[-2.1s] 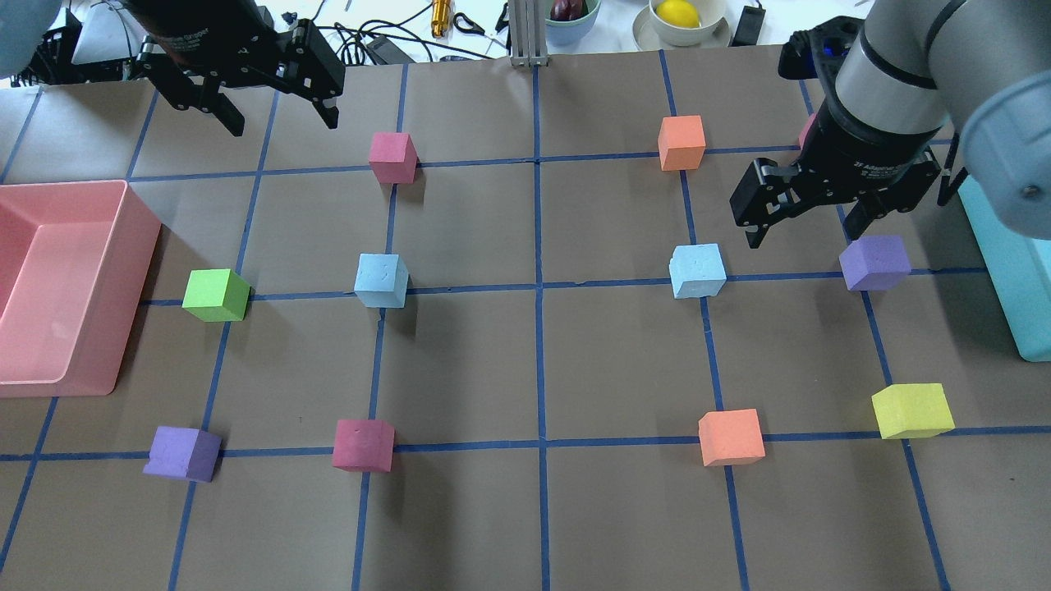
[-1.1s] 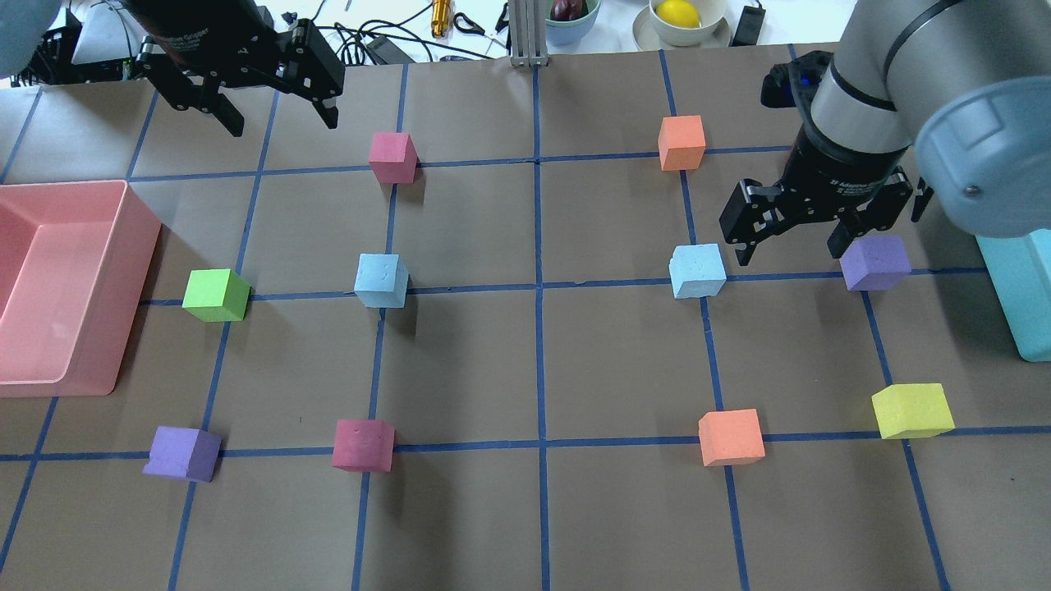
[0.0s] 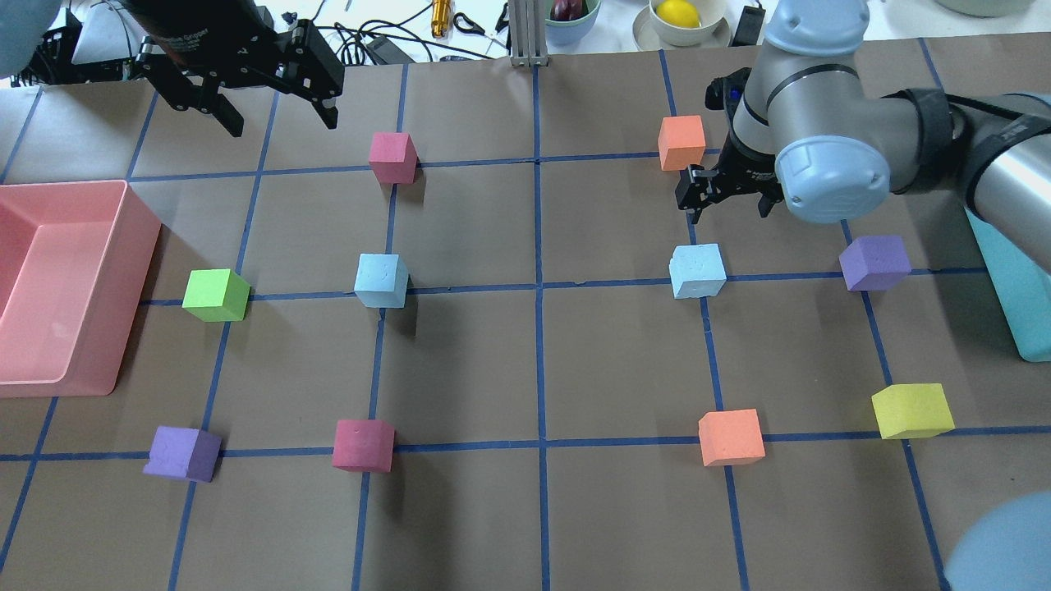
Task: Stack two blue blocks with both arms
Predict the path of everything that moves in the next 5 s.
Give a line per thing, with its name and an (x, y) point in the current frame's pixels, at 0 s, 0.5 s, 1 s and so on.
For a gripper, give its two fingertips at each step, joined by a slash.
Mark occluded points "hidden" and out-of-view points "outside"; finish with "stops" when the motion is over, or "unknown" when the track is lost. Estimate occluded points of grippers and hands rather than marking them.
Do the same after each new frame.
light blue block: (696, 271) (696, 271) (696, 271) (697, 270) (676, 262) (608, 238) (559, 228) (546, 242) stops
robot's left gripper: (245, 130)/(332, 122) (245, 130)/(332, 122) (245, 130)/(332, 123) (245, 130)/(332, 123) (245, 130)/(332, 123) (245, 130)/(332, 123) (245, 130)/(331, 123) (246, 131)/(333, 124) (258, 154)/(341, 146) (302, 217)/(372, 212) (335, 270)/(394, 267)
robot's right gripper: (697, 217)/(761, 211) (674, 232)/(732, 229) (669, 252)/(726, 250) (679, 271)/(723, 269) (678, 256)/(713, 255) (601, 219)/(637, 220) (536, 227)/(568, 230) (531, 241)/(562, 244) (530, 247)/(564, 250) (521, 245)/(575, 249) (524, 239)/(581, 243)

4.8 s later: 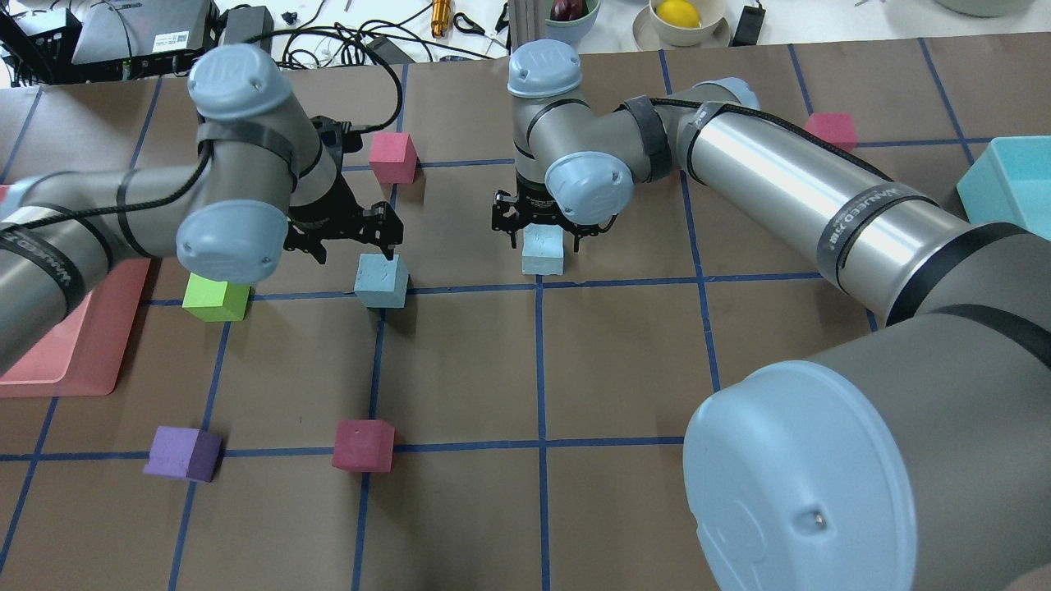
light blue block: (381, 281) (381, 281) (381, 281) (382, 275) (399, 231) (447, 228) (495, 225) (542, 222) stops
robot's left gripper: (326, 256)/(388, 252) (343, 284)/(400, 281) (350, 288)/(403, 285) (364, 284)/(397, 282) (384, 234)/(415, 230) (440, 201)/(473, 200) (501, 204)/(534, 203) (528, 222)/(561, 221) (527, 227)/(560, 227) (523, 235)/(561, 235) (512, 223)/(572, 223)
robot's right gripper: (521, 243)/(577, 247) (548, 218)/(610, 222) (660, 165)/(731, 170) (736, 204)/(818, 202) (749, 217)/(836, 215) (756, 208)/(845, 205) stops

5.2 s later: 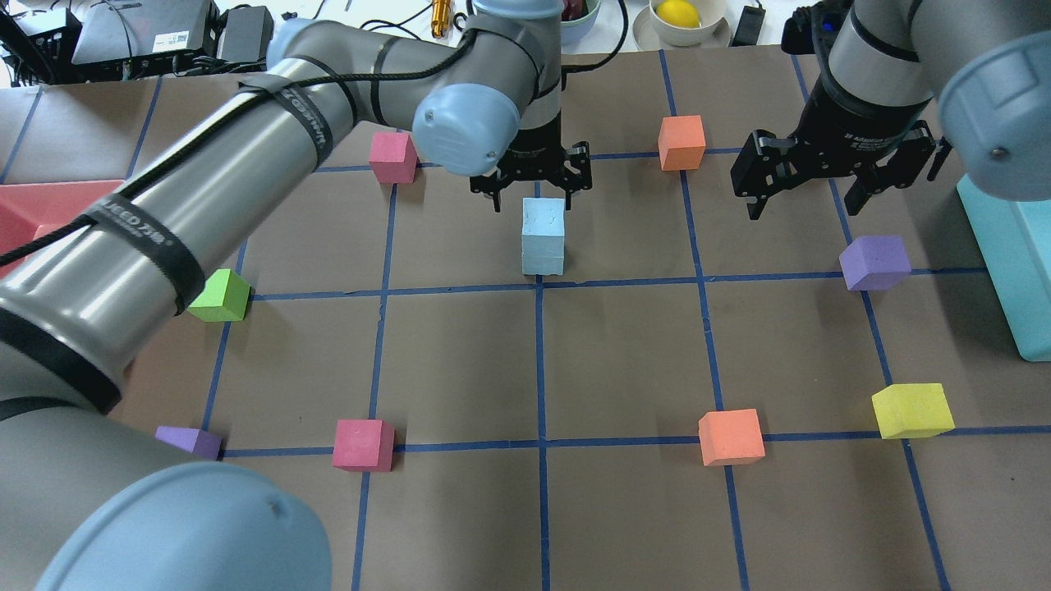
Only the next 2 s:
robot's left gripper: (499, 207)/(563, 205) (382, 157)/(461, 156) (278, 137)/(365, 141) (286, 172)/(369, 171) (252, 190)/(335, 185)

